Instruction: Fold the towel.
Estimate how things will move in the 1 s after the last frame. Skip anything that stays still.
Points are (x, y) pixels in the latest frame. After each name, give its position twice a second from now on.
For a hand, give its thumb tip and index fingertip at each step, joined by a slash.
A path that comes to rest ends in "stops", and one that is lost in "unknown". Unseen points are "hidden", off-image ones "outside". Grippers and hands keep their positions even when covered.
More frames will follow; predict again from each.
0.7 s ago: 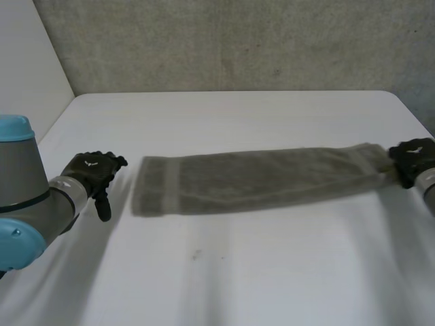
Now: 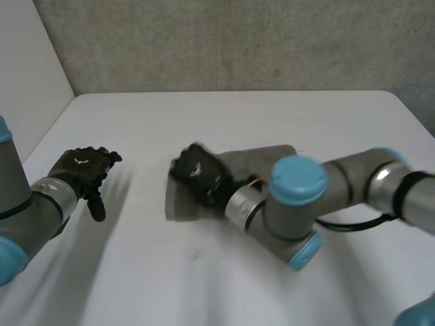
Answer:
left hand: (99, 219)/(120, 160) (152, 203)/(171, 144) (175, 212)/(192, 153)
right hand: (186, 190)/(172, 174) (241, 214)/(220, 173) (276, 184)/(262, 146)

